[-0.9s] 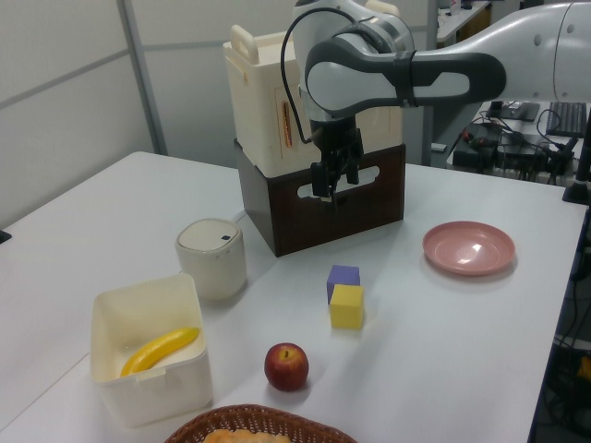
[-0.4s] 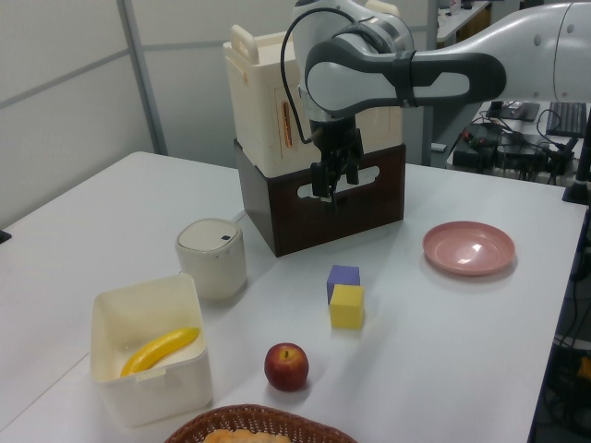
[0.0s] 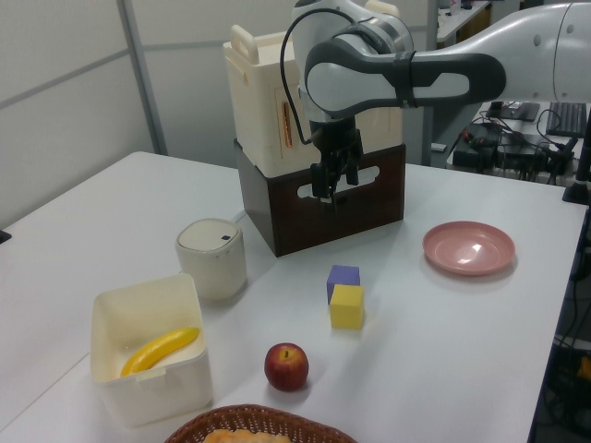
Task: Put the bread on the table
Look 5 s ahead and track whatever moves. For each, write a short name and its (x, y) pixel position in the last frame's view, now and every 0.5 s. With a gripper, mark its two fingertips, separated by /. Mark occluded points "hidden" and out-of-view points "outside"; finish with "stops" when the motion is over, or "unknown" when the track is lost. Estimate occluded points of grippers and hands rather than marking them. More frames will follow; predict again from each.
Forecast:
gripper: (354, 185)/(334, 211) (350, 194)/(330, 220) (349, 197)/(329, 223) (348, 202)/(330, 228) (343, 227)/(326, 254) (338, 246)/(323, 275) (317, 289)/(307, 324) (302, 352)/(300, 396) (301, 408)/outside (301, 421)/outside (300, 409)/outside

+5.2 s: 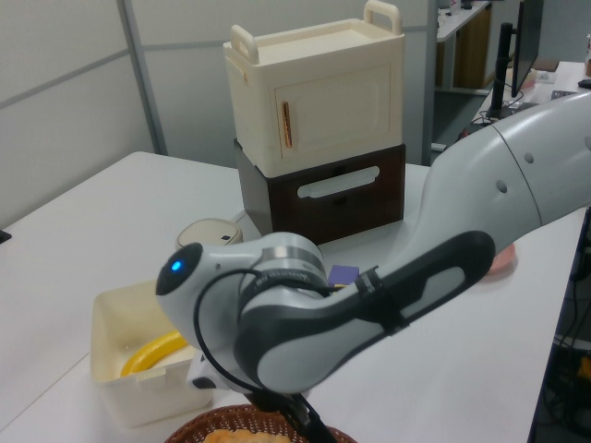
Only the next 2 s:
golden bread piece: hidden hidden hidden (321, 428) (319, 353)
gripper: (300, 415)/outside (310, 433)/outside outside (317, 435)/(324, 440) (326, 341)/(330, 345)

